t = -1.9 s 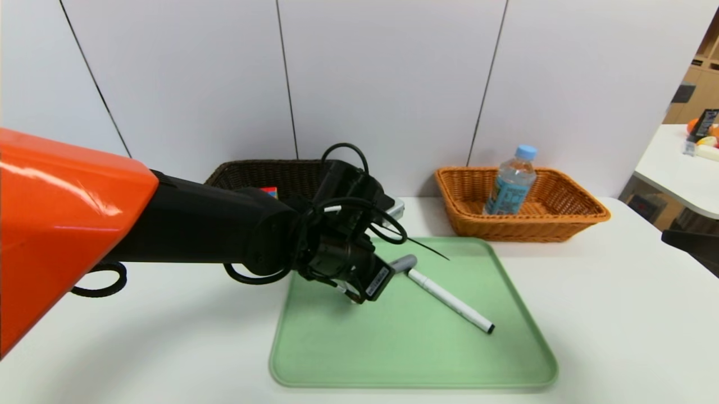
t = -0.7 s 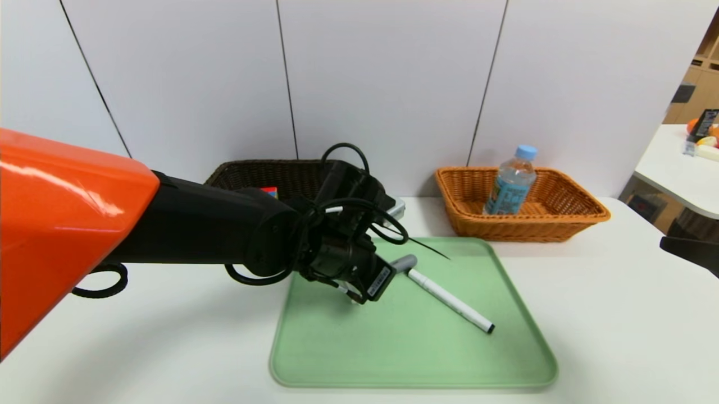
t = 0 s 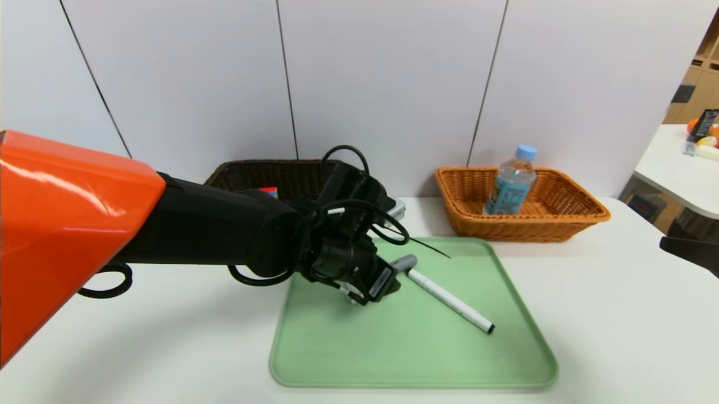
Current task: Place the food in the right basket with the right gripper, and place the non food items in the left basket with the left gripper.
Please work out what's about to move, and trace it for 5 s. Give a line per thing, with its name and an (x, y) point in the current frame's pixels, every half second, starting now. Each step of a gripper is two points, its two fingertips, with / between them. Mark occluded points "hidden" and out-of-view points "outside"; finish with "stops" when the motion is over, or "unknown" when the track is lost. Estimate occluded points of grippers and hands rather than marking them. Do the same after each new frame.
robot's left gripper: (368, 259)/(398, 283) (364, 261)/(399, 290) (363, 258)/(398, 288) (363, 260)/(398, 290) (363, 260)/(399, 291) (364, 262)/(400, 292) (365, 263)/(401, 293) (364, 264)/(400, 294) (368, 268)/(395, 290) (379, 275)/(384, 279) (379, 274)/(384, 278)

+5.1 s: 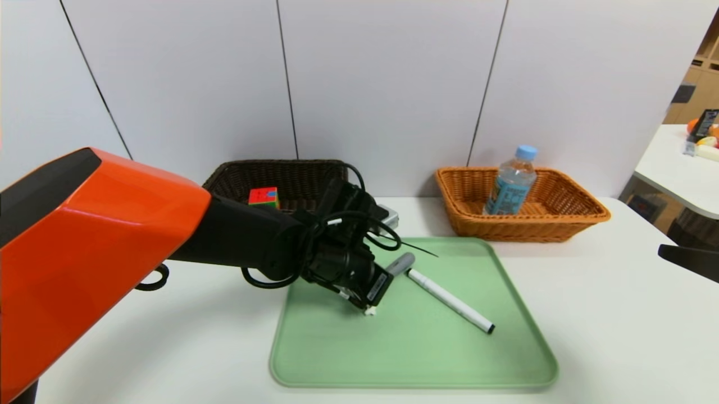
gray-handled peeler: (382, 278) (396, 270) (394, 227) (378, 182) (329, 172) (307, 173) (306, 182) (306, 190) (306, 202) (306, 208) (306, 210)
robot's left gripper: (381, 277)/(386, 281) (398, 274)/(403, 278) (397, 233)/(403, 237) (377, 182)/(384, 185) (328, 172)/(334, 172) (304, 174)/(310, 174) (298, 179)/(304, 178) (301, 188)/(306, 187) (292, 191)/(314, 189) (289, 186)/(324, 183) (278, 173)/(325, 177)
robot's right gripper: (665, 253)/outside (665, 258)/outside (665, 264)/outside (665, 262)/outside (660, 270)/(716, 270) (653, 280)/(710, 279) (654, 283)/(710, 282) (652, 280)/(709, 279) (652, 282)/(708, 281) (653, 278)/(709, 278) (647, 259)/(703, 251)

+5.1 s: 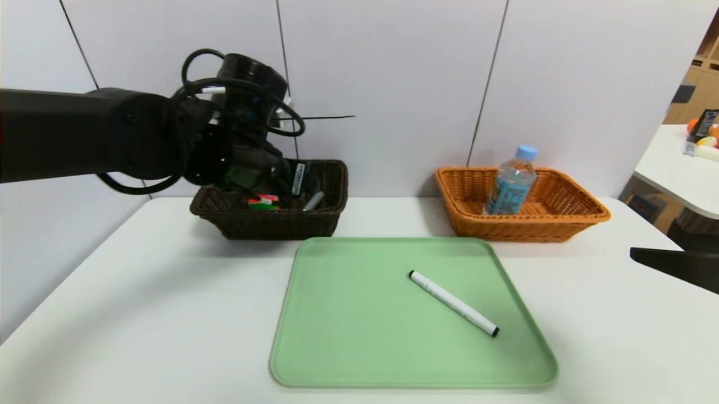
robot's left gripper: (268, 177)/(318, 184) (209, 209)/(271, 217) (141, 226)/(212, 230) (71, 248)/(151, 243) (57, 266)/(140, 260) (58, 266)/(141, 260) (63, 266)/(145, 261) (64, 265)/(146, 260) (68, 254)/(149, 249) stops
robot's right gripper: (638, 255)/(693, 241) (566, 263)/(608, 239) (488, 274)/(524, 249) (453, 302)/(487, 273) (439, 308)/(473, 279) (434, 315)/(468, 285) (432, 318)/(466, 286) (429, 323)/(463, 289) stops

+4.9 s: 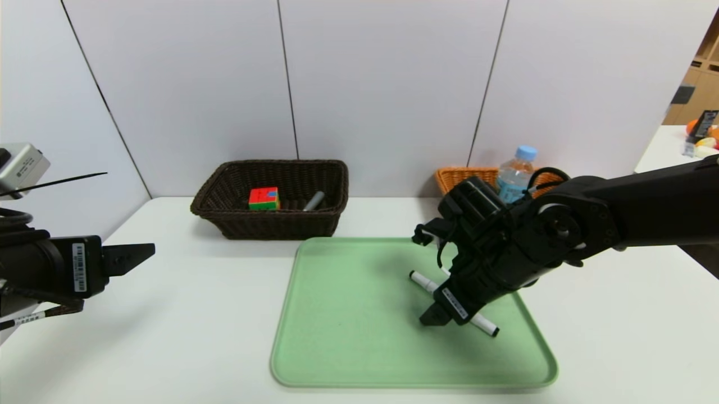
white marker pen: (454, 303) (454, 303) (454, 303) (454, 303) (454, 303) (450, 306) (441, 269) (428, 196) (384, 129) (332, 113) (309, 129)
robot's left gripper: (70, 252)/(150, 247) (70, 252)/(150, 246) (70, 250)/(151, 244) (72, 247)/(152, 242) (73, 248)/(153, 243) (73, 249)/(153, 244) (73, 249)/(153, 244) (77, 250)/(156, 245) (81, 254)/(160, 250) (92, 264)/(169, 263) (97, 276)/(173, 276)
robot's right gripper: (430, 325)/(464, 290) (432, 327)/(466, 292) (433, 331)/(466, 295) (432, 332)/(466, 296) (437, 330)/(462, 303) (450, 317)/(452, 315) (449, 311)/(451, 308) (433, 228)/(436, 225) (391, 126)/(395, 125) (333, 110)/(337, 109) (300, 132)/(304, 131)

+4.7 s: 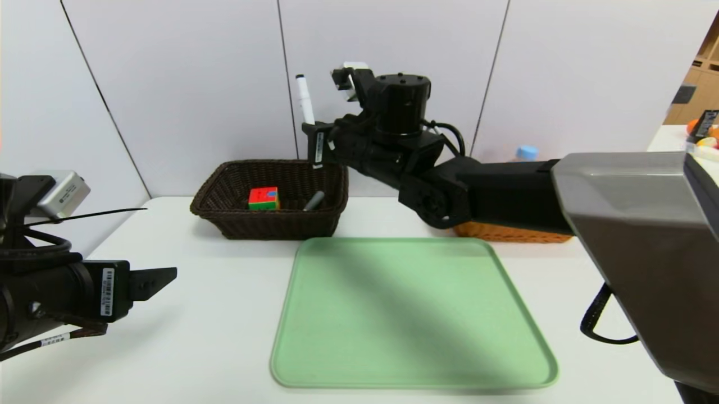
white marker pen: (309, 121) (309, 135) (309, 149) (311, 159) (315, 167) (313, 176) (304, 189) (296, 202) stops
robot's left gripper: (96, 269)/(172, 269) (97, 278)/(173, 279) (98, 277)/(174, 278) (101, 278)/(176, 280) (103, 279)/(178, 281) (105, 281)/(180, 282) (106, 280)/(180, 281) (125, 242)/(197, 245) (126, 226)/(197, 236) (73, 260)/(150, 276) outside/(53, 284)
robot's right gripper: (311, 122)/(315, 121) (301, 137)/(304, 136) (306, 150)/(310, 150) (312, 164)/(316, 163) (315, 170)/(318, 170) (307, 173)/(326, 169) (302, 170)/(334, 164) (322, 137)/(364, 130) (429, 142)/(479, 131) (600, 295)/(659, 268) (710, 369)/outside

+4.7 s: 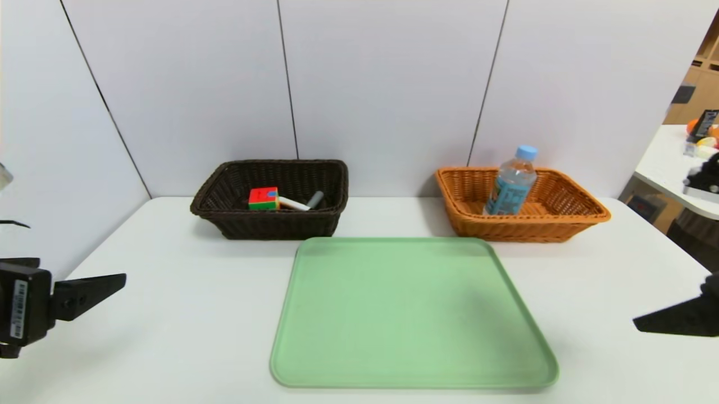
robot's left gripper: (35, 265)/(119, 276) outside/(24, 297) outside/(1, 392) outside outside outside outside stops
robot's right gripper: (647, 328)/(711, 302) outside outside outside outside outside outside outside stops

